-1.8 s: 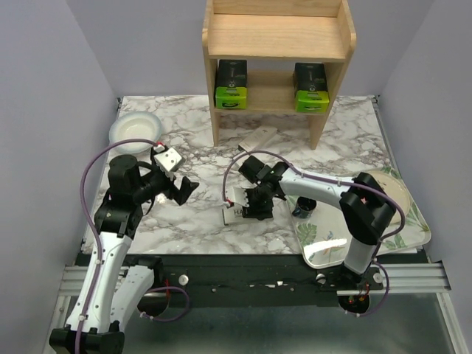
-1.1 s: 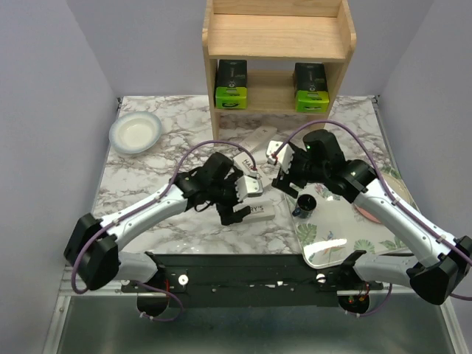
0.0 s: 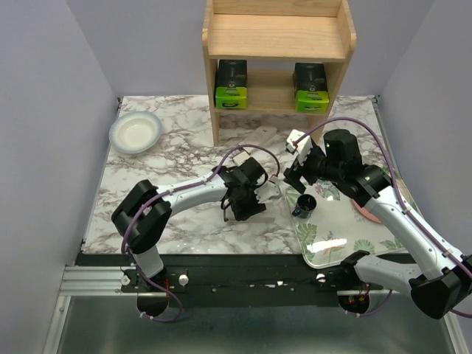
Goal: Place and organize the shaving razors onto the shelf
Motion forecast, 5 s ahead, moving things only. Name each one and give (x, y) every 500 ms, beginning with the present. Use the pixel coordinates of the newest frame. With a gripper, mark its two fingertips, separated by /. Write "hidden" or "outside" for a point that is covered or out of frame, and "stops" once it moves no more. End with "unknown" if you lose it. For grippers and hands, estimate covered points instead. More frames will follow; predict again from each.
white Harry's razor box: (249, 212) (248, 156) (244, 79) hidden hidden hidden (225, 36) (225, 36) (225, 33) (225, 28) (223, 27)
robot's left gripper: (242, 206)/(246, 220) (238, 131)/(247, 145) (230, 73)/(245, 85) (212, 19)/(231, 22) (212, 25)/(234, 25) outside (197, 42)/(197, 42) (234, 66)/(234, 66) (228, 44)/(228, 44) (226, 37)/(226, 37) (222, 35)/(222, 35)
robot's right gripper: (284, 179)/(296, 158) (299, 155)/(318, 138) (304, 149)/(325, 135) (305, 150)/(326, 137) (308, 156)/(329, 144) (309, 155)/(330, 144) (307, 157)/(328, 144) (306, 159)/(326, 147) (308, 164)/(327, 152) stops

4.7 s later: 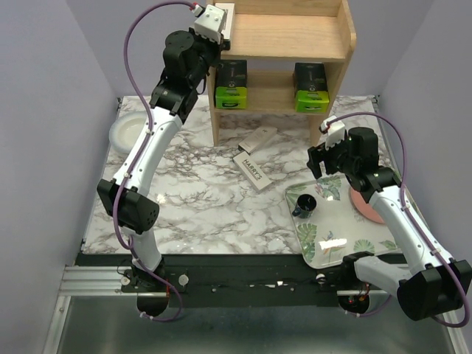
white Harry's razor box: (252, 170) (252, 170) (252, 170) (252, 170) (249, 173) (248, 196) (251, 204) (251, 203) (249, 203) (245, 200) (241, 198)
robot's left gripper: (220, 36)/(220, 36) (223, 26)/(223, 26) (106, 27)/(148, 32) (150, 130)/(177, 135) (132, 130)/(162, 133) (135, 130)/(164, 133) (160, 139)/(183, 144) (203, 176)/(203, 176) (228, 183)/(228, 183) (235, 202)/(235, 202) (225, 194)/(226, 194)
robot's right gripper: (308, 163)/(328, 151) (308, 163)/(327, 151) (284, 165)/(299, 149) (258, 174)/(274, 163) (253, 186)/(265, 177) (256, 215)/(255, 202) (258, 197)/(256, 178) (264, 209)/(264, 209) (267, 214)/(267, 214) (256, 197)/(256, 197) (252, 192)/(257, 184)

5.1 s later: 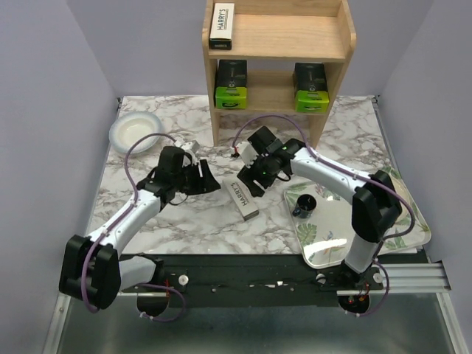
white Harry's razor box: (241, 198) (241, 198) (242, 197) (243, 180) (256, 122) (302, 30) (322, 23) (318, 29) (324, 32) (330, 34) (330, 34)
robot's left gripper: (208, 188)/(221, 186) (180, 175)/(196, 169) (166, 176)/(180, 166) (166, 174)/(179, 164) (167, 170)/(179, 159) (166, 165)/(178, 155) (164, 167)/(177, 157) stops
robot's right gripper: (252, 196)/(261, 182) (243, 204)/(259, 191) (237, 206)/(253, 193) (240, 201)/(250, 192) (254, 120)/(267, 112) (295, 38)/(312, 33) (310, 25)/(334, 23) (308, 34)/(334, 32) (318, 43)/(339, 42) (316, 43)/(343, 41) (354, 21)/(354, 21)

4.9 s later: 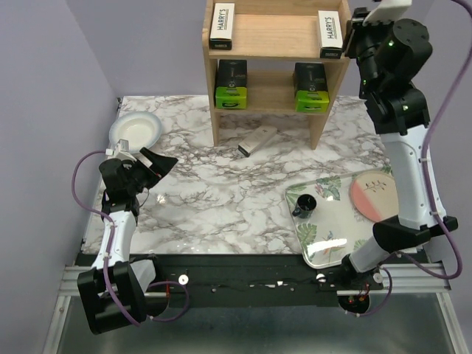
robot's left gripper: (164, 169)/(176, 159) (163, 170)/(175, 159) (160, 170)/(173, 159) (159, 171)/(172, 160) (159, 171)/(171, 160) (159, 172)/(171, 161) (156, 173)/(168, 161) (162, 175)/(175, 165) (212, 163)/(231, 171) (231, 140)/(251, 149) (233, 143)/(252, 153)
robot's right gripper: (349, 21)/(359, 20) (319, 55)/(319, 55) (328, 52)/(328, 52) (313, 47)/(313, 47) (308, 37)/(308, 37) (316, 31)/(316, 31) (309, 30)/(309, 30) (266, 93)/(284, 81) (274, 144)/(292, 131) (295, 149)/(316, 140) (299, 154)/(321, 145)

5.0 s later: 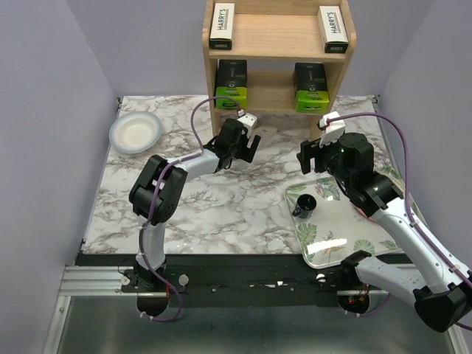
robot's left gripper: (233, 143)/(252, 152) (234, 146)/(252, 157) (239, 150)/(253, 159) (242, 162)/(248, 166) (240, 143)/(257, 155) (247, 136)/(265, 146) (253, 141)/(269, 148) (251, 152)/(267, 158) (245, 173)/(255, 178) (239, 157)/(253, 165) (198, 136)/(219, 146)
robot's right gripper: (299, 153)/(321, 145) (300, 157)/(322, 149) (301, 158)/(323, 152) (302, 159)/(324, 153) (301, 161)/(323, 154) (302, 162)/(324, 155) (303, 161)/(325, 155) (304, 161)/(326, 155) (301, 165)/(321, 154) (285, 159)/(292, 141) (273, 145)/(275, 127)

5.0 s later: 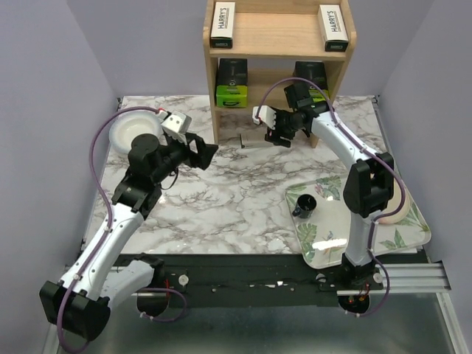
robot's left gripper: (198, 136)/(219, 146) (168, 138)/(192, 144) (163, 144)/(185, 147) (163, 146)/(184, 147) (161, 146)/(183, 146) (160, 149)/(182, 150) (158, 155)/(179, 155) (156, 155)/(177, 155) stops
robot's right gripper: (273, 145)/(275, 127) (271, 147)/(269, 130) (271, 151)/(267, 134) (273, 156)/(266, 139) (274, 160)/(269, 144) (271, 153)/(265, 137) (275, 147)/(266, 131) (284, 165)/(271, 155) (284, 165)/(269, 156) (284, 152)/(270, 141) (288, 149)/(275, 137)

